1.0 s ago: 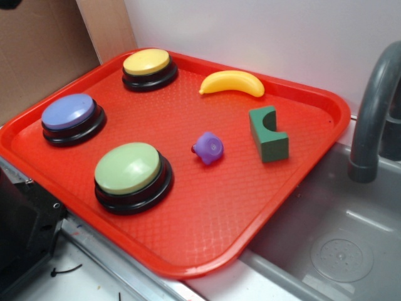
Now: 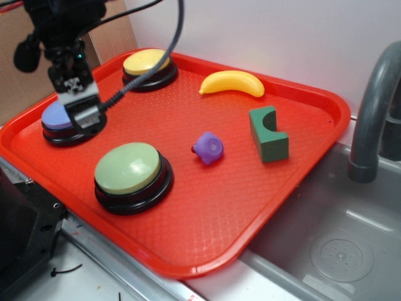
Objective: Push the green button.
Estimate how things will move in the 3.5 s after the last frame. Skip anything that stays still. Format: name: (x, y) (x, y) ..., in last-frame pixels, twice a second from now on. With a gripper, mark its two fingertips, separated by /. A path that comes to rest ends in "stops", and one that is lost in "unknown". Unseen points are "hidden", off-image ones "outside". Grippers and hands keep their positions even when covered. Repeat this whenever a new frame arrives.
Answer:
robot's right gripper: (87, 80)/(100, 114) (104, 129)/(113, 164) (128, 149)/(136, 184) (121, 109)/(131, 145) (111, 72)/(122, 106) (105, 56)/(116, 92) (96, 50)/(108, 82) (79, 37)/(91, 66)

